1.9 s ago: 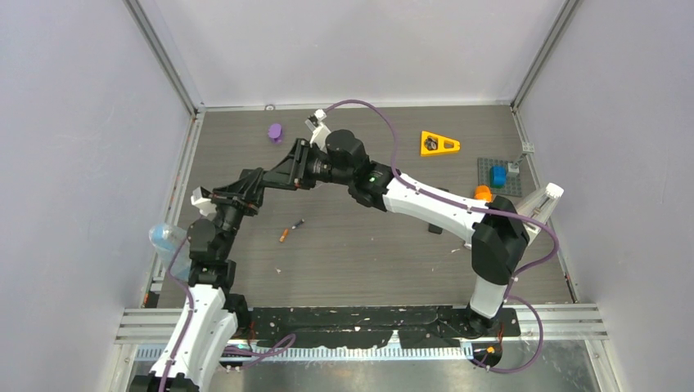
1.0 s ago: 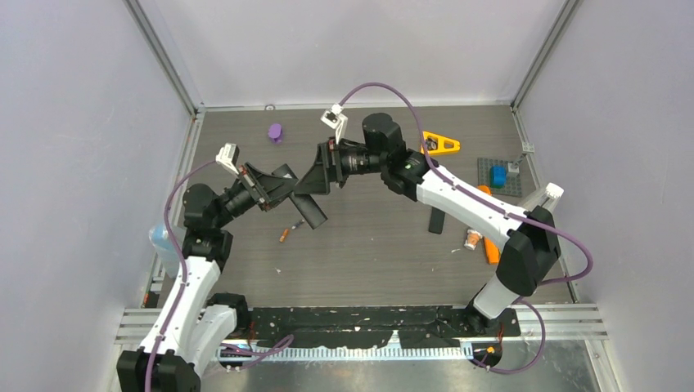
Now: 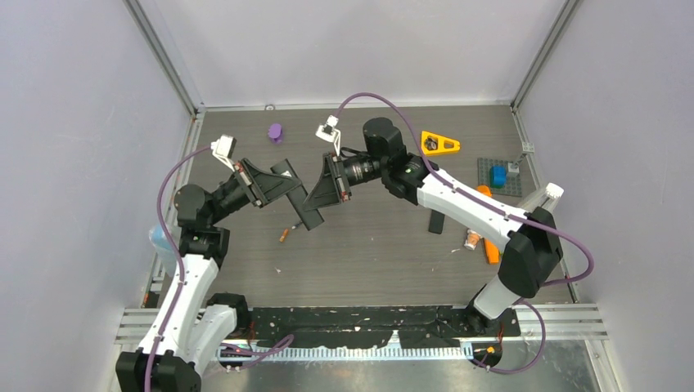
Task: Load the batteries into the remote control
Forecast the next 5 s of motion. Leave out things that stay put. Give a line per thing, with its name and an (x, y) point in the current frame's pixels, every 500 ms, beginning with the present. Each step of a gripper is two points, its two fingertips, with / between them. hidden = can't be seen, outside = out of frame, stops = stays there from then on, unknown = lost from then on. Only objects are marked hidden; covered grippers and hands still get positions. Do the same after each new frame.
black remote control with buttons: (297, 194) (328, 184) (388, 178) (414, 183) stops
black remote control with battery compartment: (438, 211) (438, 211) (438, 211) (438, 211) (438, 211) (438, 211) (438, 211) (427, 200) (366, 159) (332, 160) (323, 165)
black battery cover: (436, 224) (436, 224) (436, 224) (436, 224) (436, 224) (436, 224) (436, 224) (423, 214) (367, 180) (335, 186) (329, 190)
robot's left gripper: (301, 180)/(301, 179) (294, 187)/(301, 179) (268, 209)/(288, 196) (264, 207)/(286, 196) (265, 208)/(287, 196) (265, 208)/(287, 196) (265, 208)/(287, 196) (267, 201)/(288, 191) (294, 182)/(305, 180) (327, 183)/(332, 187) (328, 173)/(332, 178)
robot's right gripper: (304, 208)/(304, 206) (325, 189)/(327, 189) (406, 191)/(409, 190) (416, 190)/(424, 188) (416, 181)/(435, 181) (431, 199)/(457, 204) (434, 202)/(448, 206) (427, 193)/(439, 197) (359, 147)/(361, 149) (330, 147)/(323, 146) (319, 154)/(313, 153)

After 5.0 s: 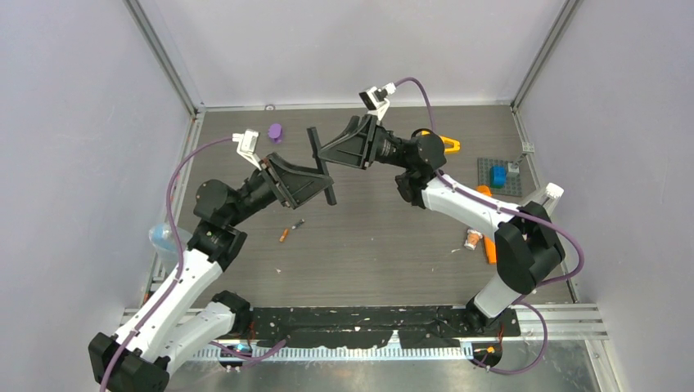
black remote control with battery compartment: (322, 166) (318, 171) (308, 168) (298, 164) (299, 164) (309, 149) (302, 155) (296, 163) (290, 169) stops
black battery cover: (329, 191) (326, 195) (320, 191) (314, 185) (319, 179) (332, 165) (326, 170) (319, 176) (313, 181) stops
robot's left gripper: (328, 172)/(332, 177) (329, 171)/(332, 172) (322, 171)/(327, 169) (310, 165)/(313, 158) (311, 167)/(311, 159) (299, 163)/(301, 154) (297, 150)/(304, 150) (297, 151)/(297, 151) (301, 153)/(302, 153) (301, 154)/(302, 153) (299, 148)/(300, 146)
robot's right gripper: (318, 155)/(313, 153) (312, 160)/(309, 159) (321, 154)/(329, 150) (312, 188)/(330, 172) (314, 184)/(318, 180) (321, 170)/(325, 167) (312, 176)/(312, 174) (307, 181)/(308, 182) (302, 172)/(304, 175) (306, 174)/(307, 175) (309, 166)/(310, 170)

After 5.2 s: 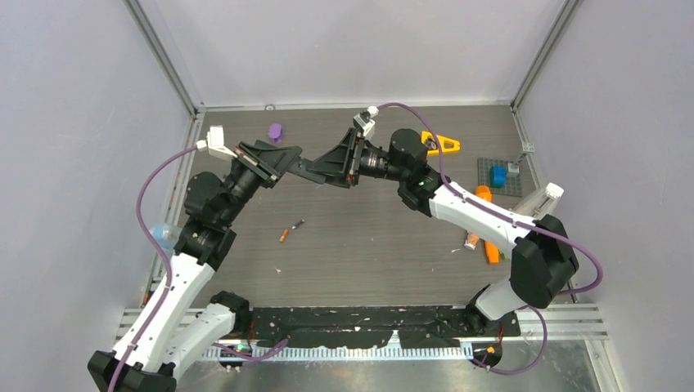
black remote control with battery compartment: (290, 162) (293, 163) (293, 164) (292, 164) (290, 173) (291, 184) (295, 190) (299, 193) (305, 194) (305, 187) (303, 180)
black battery cover: (311, 173) (314, 174) (314, 174) (315, 173) (330, 163) (348, 178) (355, 210) (356, 218) stops
robot's left gripper: (298, 148)/(299, 147) (301, 151)/(303, 149) (302, 151)/(304, 149) (302, 153)/(304, 152) (302, 158)/(304, 156) (299, 174)/(302, 174) (308, 182)/(311, 183) (309, 183)/(311, 184) (322, 186)/(323, 189) (322, 179)/(322, 182) (310, 170)/(312, 180)
robot's right gripper: (309, 166)/(313, 174) (315, 169)/(319, 177) (318, 172)/(323, 180) (322, 178)/(323, 179) (330, 164)/(330, 165) (354, 176)/(355, 177) (361, 213)/(366, 217) (355, 195)/(370, 200) (328, 207)/(332, 187) (319, 209)/(320, 201) (317, 201)/(317, 199)

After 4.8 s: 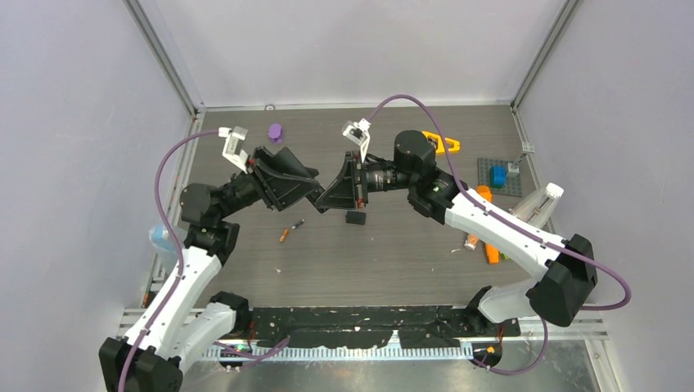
black remote control with battery compartment: (304, 181) (302, 177) (300, 175) (267, 173) (230, 196) (211, 218) (209, 230) (209, 230) (211, 229) (246, 216) (282, 191)
orange battery: (284, 235) (284, 235) (284, 235) (284, 235) (284, 235) (284, 235) hidden hidden hidden hidden (334, 182)
robot's left gripper: (317, 171)/(318, 181) (300, 166)/(302, 171) (302, 165)/(303, 166) (277, 161)/(279, 161) (218, 192)/(221, 191) (209, 209)/(212, 209) (207, 220)/(210, 219) (204, 221)/(207, 220) (206, 221)/(209, 220) (240, 211)/(242, 210) (283, 179)/(284, 178)
robot's right gripper: (317, 202)/(317, 200) (317, 197)/(317, 196) (315, 201)/(314, 200) (311, 187)/(320, 184) (291, 198)/(306, 195) (278, 240)/(291, 239) (279, 230)/(292, 230) (284, 232)/(293, 232) (290, 233)/(291, 233) (324, 213)/(326, 212) (335, 159)/(337, 158)

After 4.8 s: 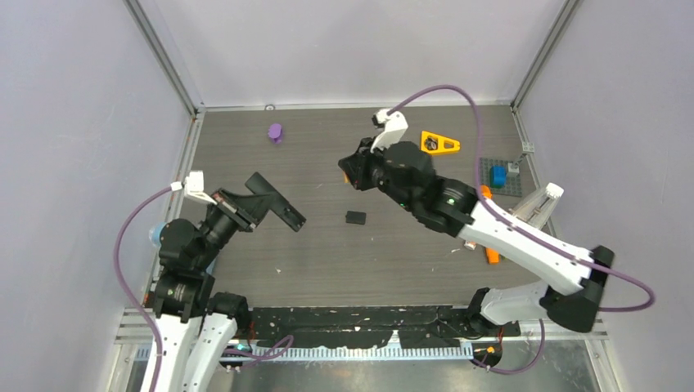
black remote control with battery compartment: (275, 201) (289, 178) (288, 170) (288, 171) (288, 171) (287, 170) (287, 170) (286, 170) stops
orange battery: (346, 178) (320, 188) (311, 192) (308, 187) (306, 186) (307, 192) (308, 192) hidden hidden (304, 182) (304, 183)
robot's left gripper: (275, 192)/(276, 191) (287, 167)/(287, 166) (288, 159)/(287, 158) (287, 160)/(287, 159) (287, 160)/(287, 159) (287, 160)/(287, 159) (286, 158)/(286, 158) (286, 158)/(286, 158) (286, 158)/(286, 158) (282, 153)/(282, 153) (282, 153)/(282, 152)
robot's right gripper: (343, 162)/(344, 161) (312, 173)/(313, 171) (301, 180)/(302, 178) (296, 174)/(297, 172) (294, 172)/(295, 170) (295, 179)/(296, 177) (296, 181)/(297, 178) (296, 183)/(300, 176) (290, 184)/(305, 164) (301, 164)/(324, 159) (287, 171)/(308, 177)

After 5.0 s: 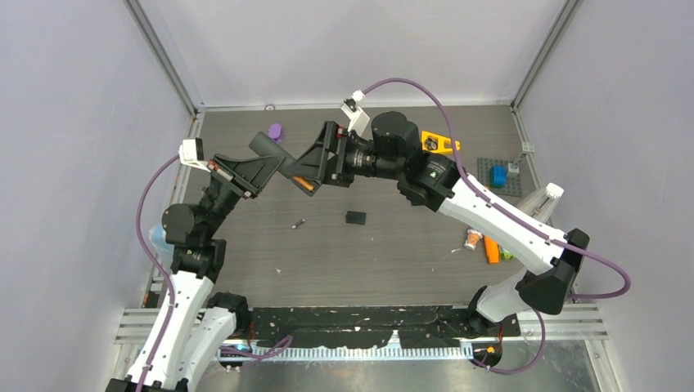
black remote control with battery compartment: (285, 165) (284, 164) (284, 164) (281, 162) (279, 161) (279, 161) (279, 161) (277, 160) (275, 163) (266, 184) (255, 201)
orange battery: (304, 183) (304, 183) (305, 184) (304, 182) (301, 180) (301, 179) (300, 177) (298, 177) (296, 179) (286, 198) (274, 215)
robot's left gripper: (282, 153)/(281, 152) (281, 152)/(281, 152) (281, 152)/(281, 152) (279, 151)/(278, 150) (275, 149)/(274, 149) (274, 149)/(274, 149) (276, 149)/(275, 149) (274, 148)/(273, 148) (272, 151)/(271, 151) (263, 177)/(264, 176) (250, 192)/(251, 191)
robot's right gripper: (287, 171)/(307, 177) (287, 175)/(300, 180) (288, 176)/(296, 181) (289, 175)/(293, 178) (291, 171)/(301, 179) (297, 168)/(305, 175) (301, 171)/(304, 172) (296, 172)/(300, 172) (295, 171)/(309, 173) (327, 159)/(344, 159) (313, 220)/(328, 210)

